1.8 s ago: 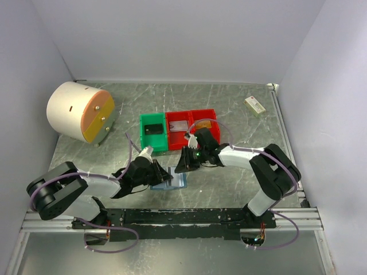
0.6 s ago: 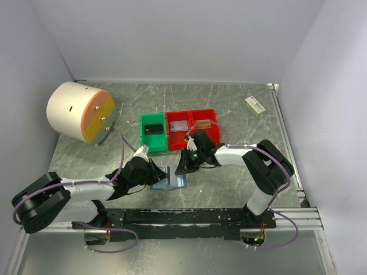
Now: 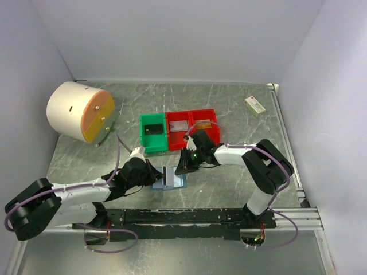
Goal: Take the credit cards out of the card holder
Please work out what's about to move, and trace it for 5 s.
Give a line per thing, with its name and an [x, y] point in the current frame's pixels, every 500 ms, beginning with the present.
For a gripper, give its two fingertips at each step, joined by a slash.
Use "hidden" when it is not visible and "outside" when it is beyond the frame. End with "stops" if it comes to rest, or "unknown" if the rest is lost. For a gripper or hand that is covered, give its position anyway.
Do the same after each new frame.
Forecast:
silver credit card with black stripe: [169, 176] [169, 176] [169, 176] [169, 176] [167, 175] [163, 172] [160, 170] [161, 165] [163, 160] [164, 157] [163, 155]
robot's left gripper: [163, 175]/[163, 175] [163, 176]/[163, 176] [162, 177]/[164, 176] [167, 176]/[168, 176] [160, 173]/[160, 173] [152, 171]/[152, 171] [154, 170]/[154, 170] [156, 166]/[156, 166] [161, 162]/[161, 162] [161, 159]/[161, 159] [161, 159]/[161, 159]
robot's right gripper: [176, 173]/[177, 173] [167, 170]/[169, 170] [173, 175]/[175, 175] [173, 175]/[175, 175] [174, 174]/[176, 174] [168, 166]/[170, 166] [167, 174]/[170, 174] [176, 151]/[183, 153] [173, 149]/[175, 149] [169, 158]/[169, 157] [165, 159]/[166, 159]

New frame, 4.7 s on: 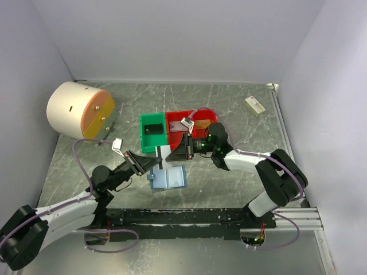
silver credit card with black stripe: [163, 157] [163, 154] [163, 149] hidden hidden hidden hidden hidden hidden hidden hidden
robot's left gripper: [161, 159]/[161, 159] [160, 160]/[160, 160] [160, 163]/[161, 162] [150, 165]/[158, 161] [142, 171]/[153, 165] [140, 172]/[153, 166] [139, 172]/[152, 165] [136, 171]/[149, 164] [136, 170]/[149, 163] stops
robot's right gripper: [166, 159]/[166, 159] [165, 159]/[165, 159] [165, 150]/[165, 150] [184, 132]/[185, 132] [180, 131]/[180, 130] [183, 125]/[183, 125] [180, 125]/[180, 124] [179, 124]/[180, 123] [180, 125]/[181, 122] [181, 127]/[182, 122] [182, 129]/[184, 122]

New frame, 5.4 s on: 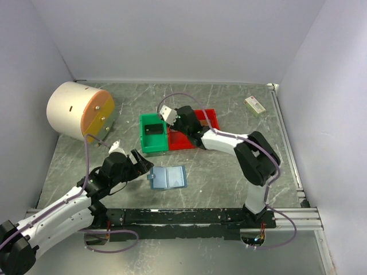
robot's left gripper: [139, 170]/[152, 164] [141, 171]/[154, 165] [143, 174]/[155, 170] [145, 175]/[154, 172] [148, 177]/[155, 175] [148, 181]/[152, 180] [148, 181]/[152, 181] [148, 179]/[152, 179] [147, 176]/[151, 175] [145, 176]/[153, 173] [144, 179]/[153, 176]
robot's right gripper: [180, 122]/[183, 116] [178, 122]/[189, 120] [176, 168]/[185, 168] [175, 174]/[182, 174] [175, 175]/[181, 176] [172, 174]/[176, 174] [165, 175]/[170, 175] [151, 175]/[156, 175] [151, 175]/[155, 174] [174, 169]/[181, 169] [174, 175]/[180, 175]

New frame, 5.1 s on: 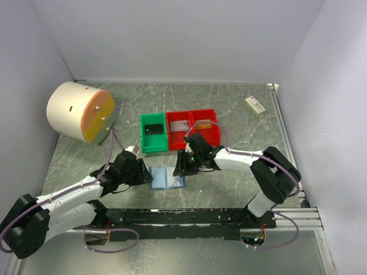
silver credit card with black stripe: [175, 177] [175, 177] [175, 177] [175, 177] [174, 177] [173, 177] [169, 178] [165, 178] stops
robot's left gripper: [145, 179]/[152, 178] [148, 179]/[151, 179] [149, 179]/[151, 178] [149, 180]/[151, 180] [149, 181]/[151, 180] [149, 181]/[151, 180] [149, 181]/[151, 181] [150, 181]/[152, 181] [145, 177]/[152, 175] [151, 178]/[157, 177] [155, 180]/[156, 180]
robot's right gripper: [174, 175]/[180, 175] [168, 172]/[174, 172] [173, 172]/[179, 172] [171, 174]/[177, 174] [174, 172]/[180, 172] [174, 173]/[180, 173] [169, 172]/[178, 172] [165, 173]/[177, 171] [162, 169]/[170, 168] [167, 179]/[170, 180] [168, 178]/[171, 179]

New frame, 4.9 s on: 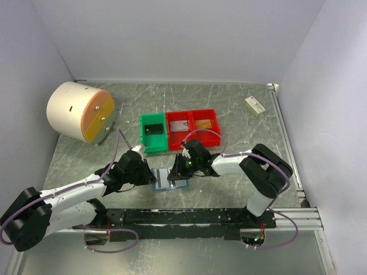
silver credit card with black stripe: [163, 178] [164, 178] [165, 177] [168, 177] [168, 176] [167, 176] [167, 175] [167, 175] [166, 175] [171, 172] [176, 163]
robot's left gripper: [155, 180]/[156, 179] [154, 181]/[155, 181] [155, 181]/[155, 181] [154, 180]/[156, 179] [164, 174]/[166, 174] [159, 177]/[159, 177] stops
robot's right gripper: [168, 178]/[171, 179] [167, 179]/[169, 179] [169, 179]/[169, 179] [173, 177]/[173, 177] [172, 177]/[172, 177] [171, 176]/[172, 176] [168, 174]/[169, 174] [168, 174]/[168, 174] [166, 174]/[168, 174] [169, 173]/[170, 173] [180, 166]/[180, 166]

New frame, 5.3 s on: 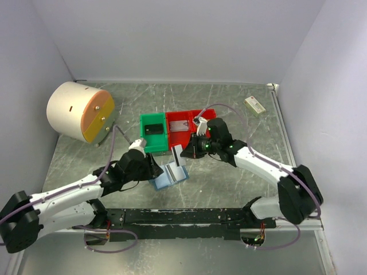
silver credit card with black stripe: [179, 155] [184, 129] hidden hidden hidden hidden hidden hidden hidden hidden [178, 126]
robot's left gripper: [155, 172]/[163, 171] [147, 176]/[161, 173] [145, 177]/[159, 173] [144, 178]/[159, 174] [143, 179]/[159, 175] [141, 179]/[157, 175] [141, 180]/[157, 176] [140, 180]/[157, 177] [142, 179]/[158, 176] [144, 177]/[160, 174] [145, 175]/[160, 171]
robot's right gripper: [181, 155]/[181, 155] [187, 132]/[187, 131] [184, 128]/[185, 127] [181, 133]/[181, 132] [178, 123]/[178, 123] [179, 127]/[179, 126] [180, 128]/[180, 124] [180, 129]/[181, 123] [179, 132]/[181, 123] [179, 119]/[186, 109] [179, 121]/[197, 116]

